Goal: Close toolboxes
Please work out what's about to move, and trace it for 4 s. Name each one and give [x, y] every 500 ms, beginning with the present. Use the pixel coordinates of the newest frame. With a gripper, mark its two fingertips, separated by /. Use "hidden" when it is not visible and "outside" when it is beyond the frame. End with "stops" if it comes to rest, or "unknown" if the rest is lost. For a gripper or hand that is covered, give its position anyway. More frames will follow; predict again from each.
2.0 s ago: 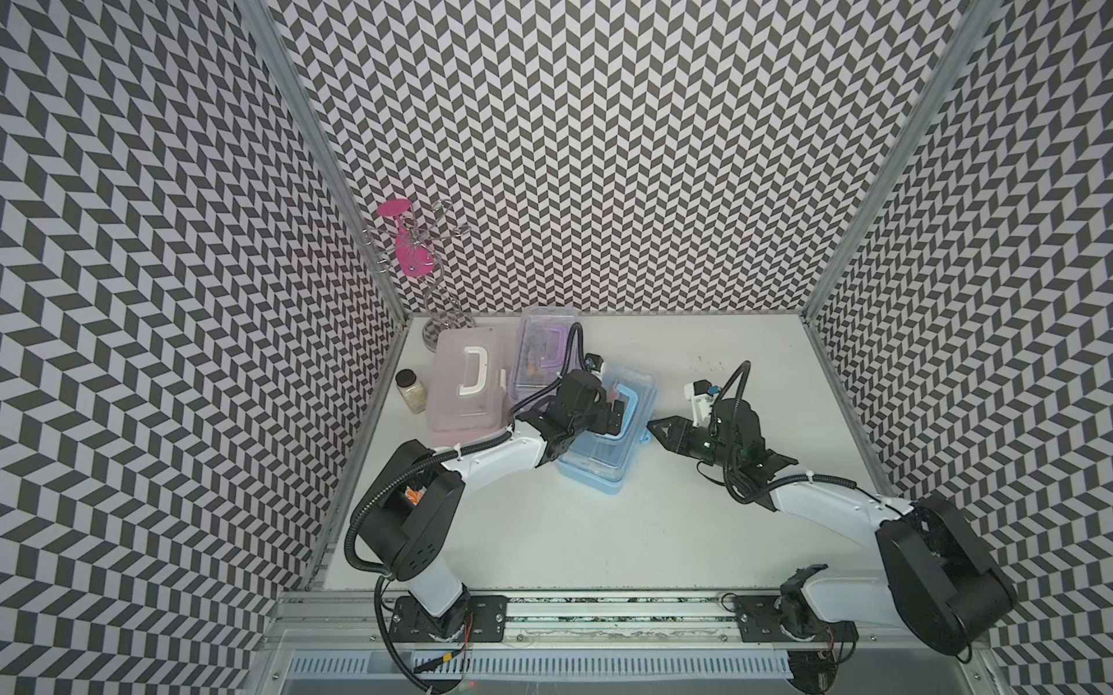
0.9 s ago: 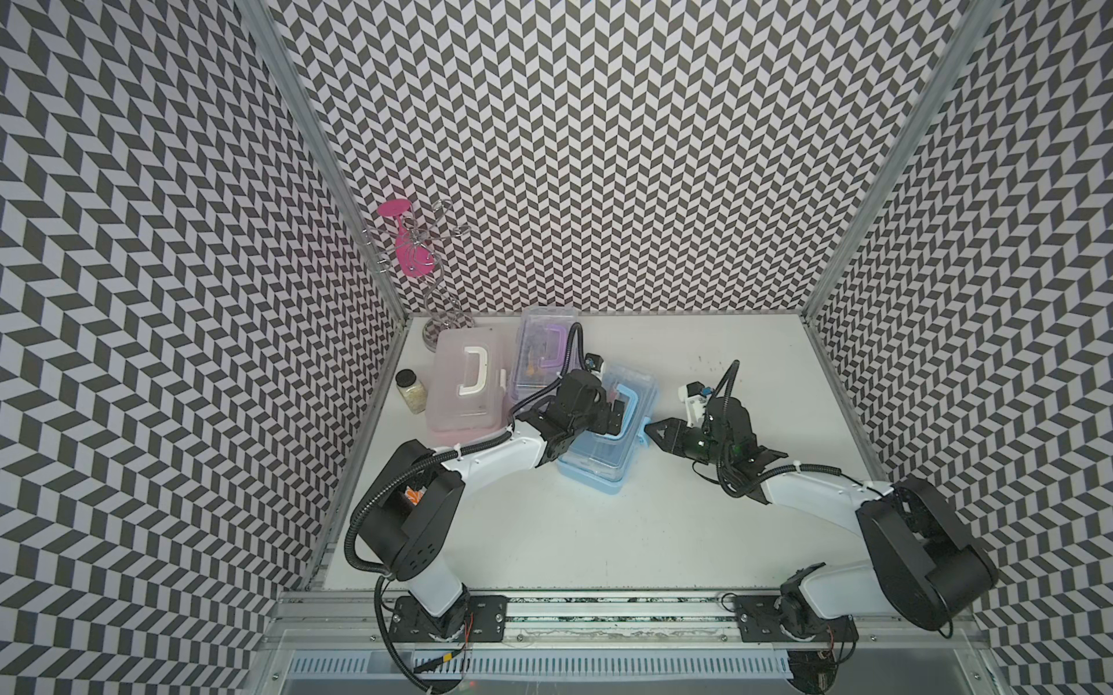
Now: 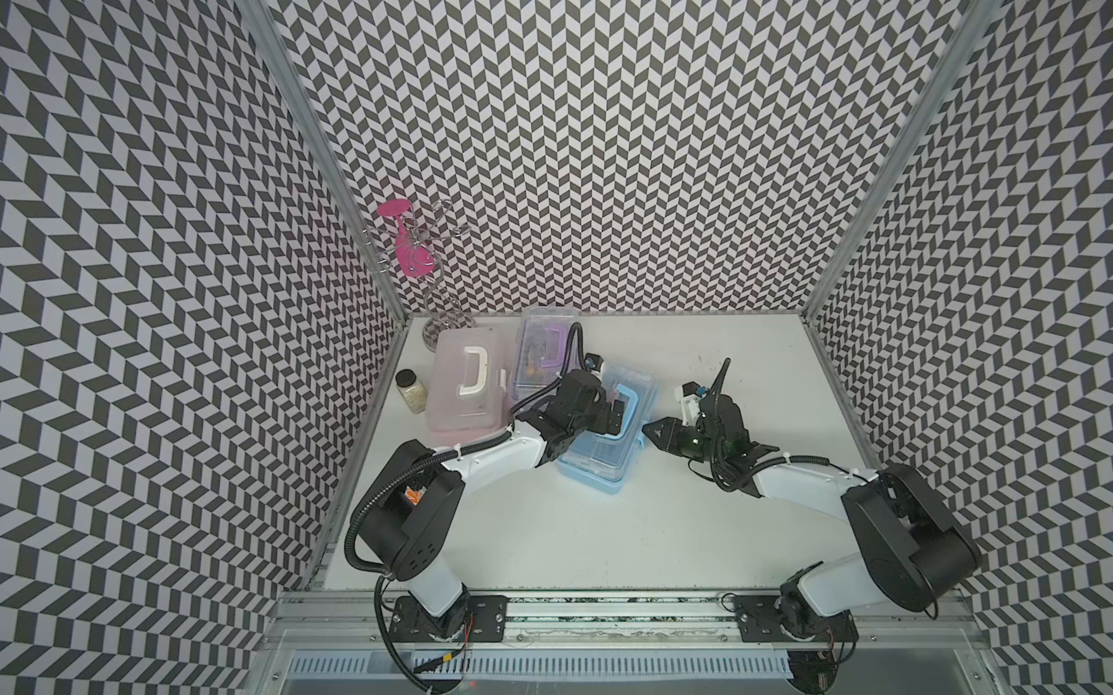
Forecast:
blue translucent toolbox: [607, 427] [607, 427] [609, 427] [615, 421] [630, 413] [638, 411] stops
robot's left gripper: [584, 396]/[624, 407] [584, 396]/[624, 407] [586, 396]/[625, 406] [594, 388]/[632, 399] [615, 375]/[653, 386] [609, 370]/[651, 385] [508, 395]/[555, 393] [440, 428]/[488, 417] [422, 424]/[468, 411]
robot's right gripper: [642, 429]/[648, 431] [651, 421]/[660, 424] [646, 448]/[657, 449] [642, 444]/[653, 446] [661, 428]/[673, 433] [689, 395]/[715, 406] [733, 406]/[773, 415] [740, 406]/[783, 413] [738, 403]/[785, 408]

